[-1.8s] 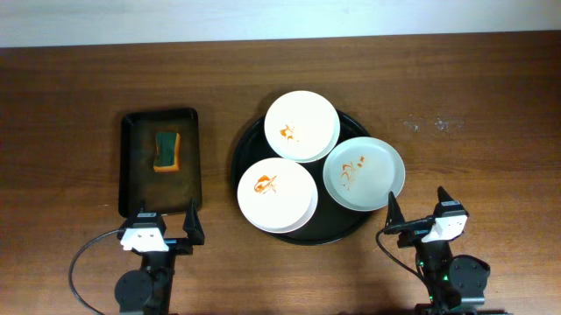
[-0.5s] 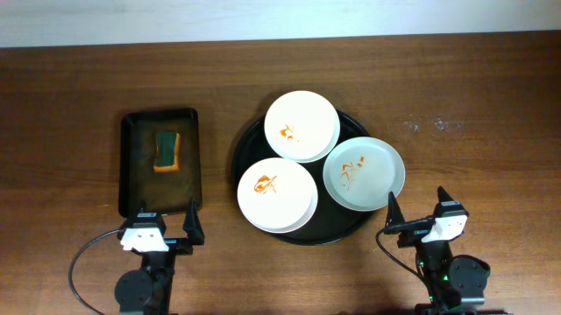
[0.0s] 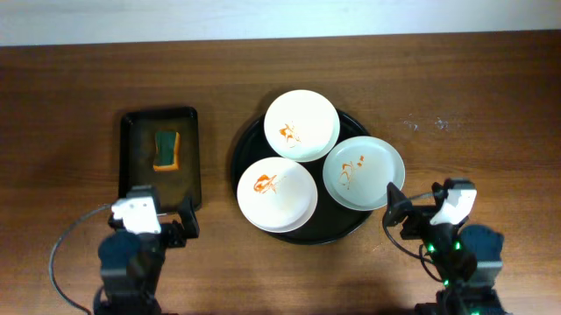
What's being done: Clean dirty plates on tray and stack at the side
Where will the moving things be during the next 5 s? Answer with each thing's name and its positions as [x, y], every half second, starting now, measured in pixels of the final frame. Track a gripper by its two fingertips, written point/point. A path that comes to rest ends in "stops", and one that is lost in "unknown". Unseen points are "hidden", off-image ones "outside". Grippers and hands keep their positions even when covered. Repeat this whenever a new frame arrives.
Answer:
green and orange sponge: [167, 151] [167, 151] [167, 153] [167, 155] [174, 151] [189, 143] [244, 150] [301, 156] [308, 154] [291, 150] [286, 150]
pale blue plate: [364, 173] [364, 173] [364, 173] [364, 173] [364, 173] [364, 173] [354, 174] [344, 177] [341, 178] [339, 178] [336, 180]
pale pink plate: [277, 195] [277, 195] [277, 195] [277, 195] [277, 195] [277, 195] [273, 194] [267, 192] [264, 192] [261, 191] [258, 190]
cream white plate: [302, 126] [302, 126] [302, 126] [302, 126] [302, 126] [302, 126] [296, 125] [290, 123] [288, 123] stops
robot's left gripper: [143, 200]/[189, 195] [132, 140]/[178, 133] [160, 149]/[176, 147] [159, 155]/[178, 153] [166, 157]/[172, 156] [190, 142]/[190, 142] [252, 153]/[252, 153] [321, 153]/[321, 153] [321, 157]/[321, 157] [286, 147]/[286, 147] [286, 147]/[286, 147]
robot's right gripper: [390, 186]/[432, 185] [385, 171]/[426, 175] [385, 171]/[426, 175] [385, 171]/[426, 175] [385, 171]/[426, 175] [391, 153]/[433, 158] [385, 176]/[397, 180] [382, 187]/[382, 187] [383, 178]/[401, 185] [363, 180]/[379, 184] [357, 183]/[369, 186]

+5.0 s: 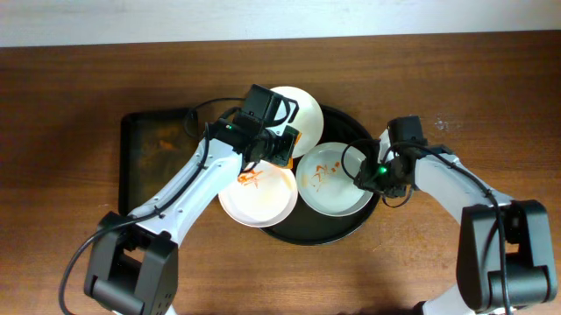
green and orange sponge: [284, 149] [315, 161] [337, 171] [337, 181] [331, 195] [327, 188] [307, 160] [277, 144] [276, 144] [279, 144] [282, 144]
pale blue plate: [336, 179] [338, 186] [340, 190] [340, 191] [340, 193] [340, 190] [342, 186] [346, 186] [346, 181] [343, 181] [339, 181]
robot's left gripper: [286, 147]/[286, 147] [293, 147]/[293, 147] [354, 177]/[354, 177] [333, 175]/[333, 175] [337, 194]/[337, 194] [342, 198]/[342, 198] [319, 163]/[319, 163] [276, 142]/[276, 142] [276, 142]/[276, 142] [254, 140]/[254, 140] [239, 137]/[239, 137]
robot's right gripper: [355, 182]/[370, 186] [375, 190]/[375, 190] [378, 197]/[378, 197] [378, 197]/[378, 197] [378, 197]/[378, 197] [378, 197]/[378, 197] [378, 196]/[378, 196] [373, 189]/[392, 194] [382, 188]/[382, 188] [396, 147]/[396, 147] [371, 154]/[371, 154]

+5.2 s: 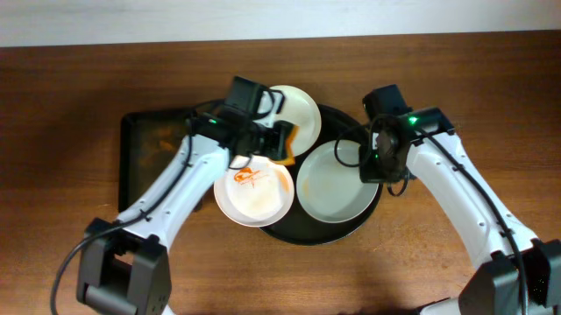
green and orange sponge: [283, 144] [295, 157] [307, 170] [243, 146] [220, 141] [210, 151] [208, 152] [260, 152] [323, 186] [308, 177] [277, 153]
pale blue plate: [337, 181] [337, 187] [336, 193] [428, 147] [441, 137] stops
pale pink plate: [254, 189] [254, 189] [254, 189] [254, 189] [254, 189] [254, 189] [250, 187] [304, 193] [326, 199] stops
robot's left gripper: [279, 141]/[279, 141] [333, 182]/[333, 182] [310, 171]/[310, 171] [227, 139]/[227, 139] [221, 138]/[221, 138] [207, 149]/[207, 149] [207, 149]/[207, 149] [239, 144]/[239, 144] [327, 184]/[327, 184] [306, 182]/[306, 182] [278, 151]/[278, 151]
robot's right gripper: [377, 174]/[377, 174] [373, 186]/[373, 186] [373, 186]/[373, 186] [469, 150]/[469, 150] [460, 146]/[476, 160] [297, 182]/[326, 181] [283, 207]/[290, 208] [352, 195]/[352, 195] [366, 201]/[366, 201] stops

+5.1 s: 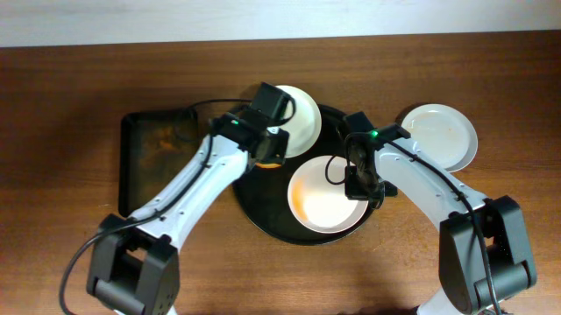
green and orange sponge: [273, 150] [229, 147] [227, 148] [227, 148] [227, 148] [227, 148] [227, 148] [224, 150] [214, 153] [224, 154] [270, 156]
pale pink plate: [328, 194] [354, 176] [363, 177] [360, 175] [351, 165] [351, 151] [376, 138] [455, 128] [439, 136] stops
cream white plate: [283, 122] [284, 122] [284, 123] [284, 123] [284, 123] [284, 123] [284, 123] [284, 123] [284, 123] [291, 139] [312, 190]
robot's left gripper: [273, 147]/[273, 147] [226, 142]/[226, 142] [226, 143]/[226, 143] [226, 143]/[226, 143] [226, 143]/[226, 143] [226, 143]/[226, 143] [226, 143]/[226, 143] [226, 143]/[226, 143] [207, 149]/[207, 149] [207, 149]/[207, 149] [267, 149]/[267, 149]
robot's right gripper: [368, 197]/[368, 197] [402, 150]/[402, 150] [394, 171]/[408, 178] [378, 177]/[398, 188] [407, 164]/[407, 164] [381, 145]/[381, 145] [405, 139]/[405, 139] [472, 149]/[475, 154] [317, 119]/[341, 119] [314, 135]/[314, 135] [351, 197]/[351, 197]

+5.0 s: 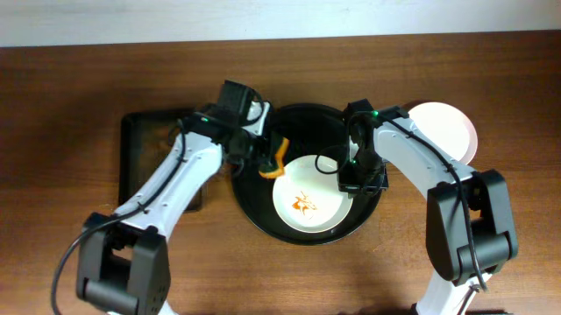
green and orange sponge: [273, 157] [318, 193] [293, 202] [286, 195] [268, 168] [264, 150] [233, 150] [202, 150] [171, 150] [173, 161] [166, 160]
cream white plate: [313, 193] [308, 193] [289, 188] [286, 185] [288, 184] [290, 183] [299, 187] [308, 191] [316, 195] stops
robot's left gripper: [272, 154]/[272, 154] [327, 194]/[327, 194] [288, 201]/[288, 201] [288, 201]/[288, 201] [264, 174]/[264, 174] [262, 148]/[262, 148] [264, 170]/[264, 170] [247, 147]/[247, 147] [173, 148]/[173, 148] [180, 166]/[180, 166] [175, 168]/[175, 168]
robot's right gripper: [351, 197]/[351, 197] [351, 197]/[351, 197] [343, 189]/[343, 189] [313, 190]/[313, 190] [319, 193]/[319, 193] [322, 193]/[322, 193] [323, 193]/[323, 193] [323, 194]/[323, 194] [332, 181]/[342, 181] [347, 182]/[356, 181] [347, 183]/[357, 183]

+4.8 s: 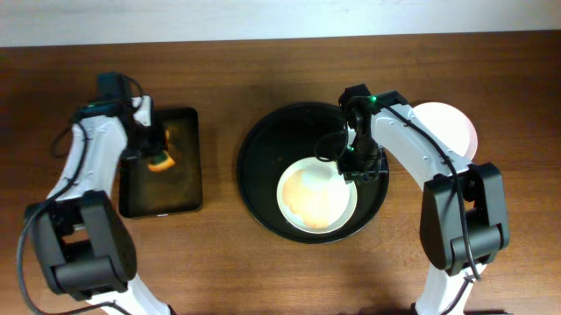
green and orange sponge: [160, 152] [174, 171] [175, 171] [175, 171] [175, 171] [175, 171] [175, 171] hidden [174, 168] stops
cream white plate: [316, 195] [316, 195] [316, 195] [327, 178] [348, 145] [383, 137] [436, 130] [443, 132] [440, 136] stops
robot's left gripper: [157, 149]/[157, 149] [157, 162]/[183, 158] [157, 169]/[198, 159] [157, 169]/[198, 159] [157, 168]/[198, 157] [157, 167]/[198, 157] [157, 167]/[198, 157] [167, 158]/[207, 152] [182, 207]/[223, 207] [170, 205]/[216, 210] [170, 206]/[216, 211]
robot's right gripper: [347, 183]/[357, 182] [346, 184]/[359, 183] [343, 180]/[361, 180] [356, 192]/[356, 192] [381, 137]/[381, 137] [400, 136]/[401, 136] [485, 144]/[486, 144] [411, 147]/[432, 157] [374, 195]/[417, 194] [378, 200]/[422, 199] [407, 187]/[459, 182]

